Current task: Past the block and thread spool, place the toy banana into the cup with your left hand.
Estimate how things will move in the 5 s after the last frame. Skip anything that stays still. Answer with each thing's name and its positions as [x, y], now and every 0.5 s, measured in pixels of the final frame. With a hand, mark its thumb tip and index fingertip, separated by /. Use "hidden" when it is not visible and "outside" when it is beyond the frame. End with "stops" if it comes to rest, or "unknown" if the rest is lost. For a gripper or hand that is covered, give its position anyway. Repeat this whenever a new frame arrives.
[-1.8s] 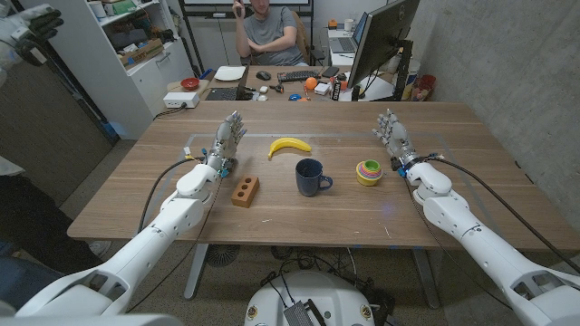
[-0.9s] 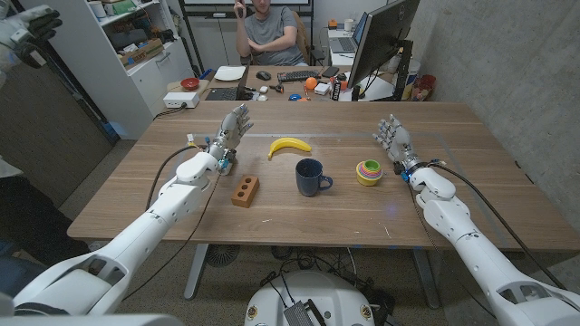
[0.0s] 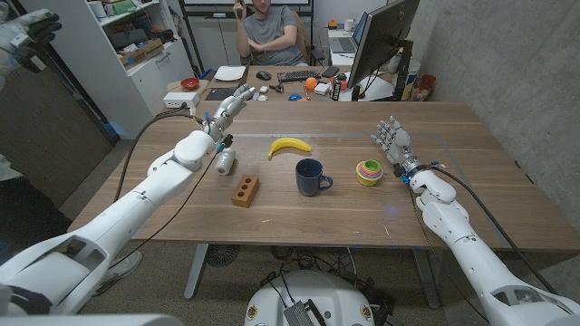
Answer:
left robot hand: [253, 94]/[254, 87] [268, 90]/[263, 71] [279, 88]/[273, 60] [283, 95]/[283, 61] [284, 105]/[290, 66] [283, 111]/[294, 73] [280, 116]/[296, 80] [276, 121]/[298, 88] [280, 130]/[299, 96] [282, 136]/[301, 105] [285, 141]/[304, 112]
right robot hand: [372, 136]/[391, 117] [376, 138]/[395, 119] [380, 140]/[399, 121] [384, 139]/[404, 120] [387, 136]/[407, 118] [387, 136]/[407, 118] [386, 136]/[405, 118] [384, 137]/[403, 118] [382, 133]/[401, 115] stops

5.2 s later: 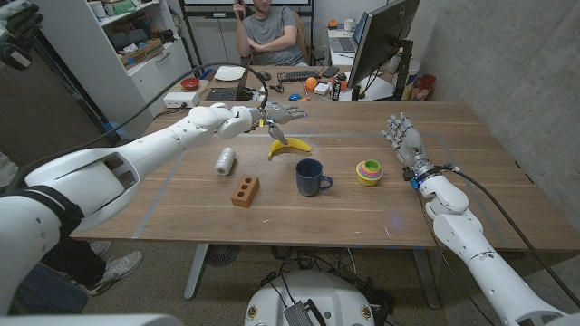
yellow toy banana: [289, 145] [289, 145] [289, 145] [288, 143] [287, 141] [288, 141] [289, 142] [289, 138] [288, 128] [293, 118] [299, 108]
left robot hand: [286, 143]/[306, 115] [286, 147]/[307, 121] [283, 149]/[306, 126] [282, 149]/[303, 130] [282, 146]/[298, 135] [283, 145]/[296, 135] [284, 145]/[294, 135] [286, 142]/[291, 130] [285, 131]/[289, 120] [289, 121]/[294, 109] [297, 111]/[303, 97]

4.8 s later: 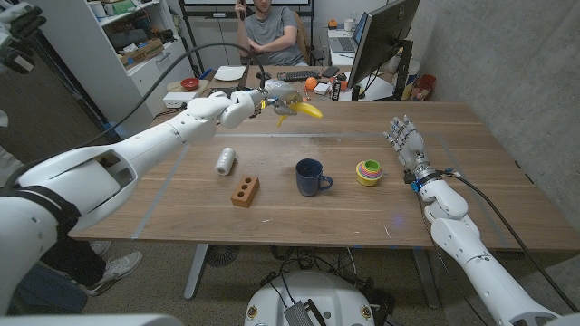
yellow toy banana: [298, 110] [301, 103] [302, 97] [307, 95] [314, 98] [318, 107] [316, 118] [313, 129] [309, 139] [307, 145] [305, 150]
left robot hand: [295, 113]/[301, 100] [298, 107]/[305, 92] [300, 101]/[307, 86] [304, 98]/[315, 84] [313, 100]/[325, 87] [315, 103]/[329, 89] [313, 108]/[326, 97] [310, 113]/[322, 107] [308, 119]/[318, 116] [306, 126]/[316, 123] [304, 130]/[315, 128]

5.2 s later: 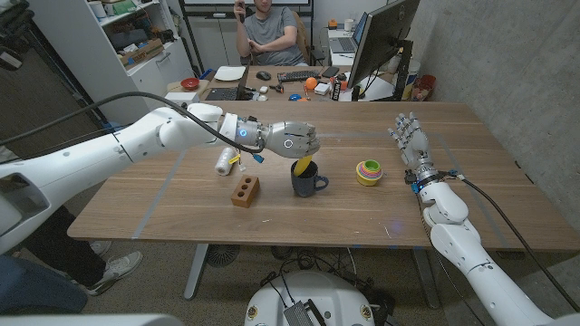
yellow toy banana: [304, 151] [302, 154] [299, 157] [300, 161] [302, 163] stops
left robot hand: [304, 132]/[315, 130] [301, 135]/[314, 133] [300, 137]/[314, 134] [301, 140]/[320, 134] [303, 143]/[329, 129] [305, 141]/[330, 121] [305, 138]/[332, 112] [305, 134]/[331, 101] [304, 129]/[329, 87] [302, 123]/[324, 69] [308, 112]/[315, 49]

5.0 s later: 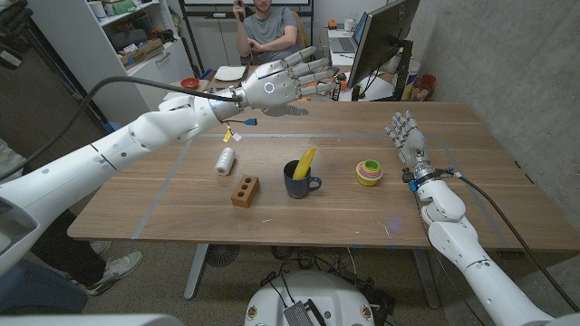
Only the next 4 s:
left robot hand: [308, 112]/[315, 49] [307, 93]/[304, 28] [309, 77]/[293, 15] [306, 66]/[292, 11] [302, 57]/[289, 10] [297, 48]/[287, 10] [290, 39]/[285, 12] [285, 32]/[284, 14] [285, 31]/[284, 14]

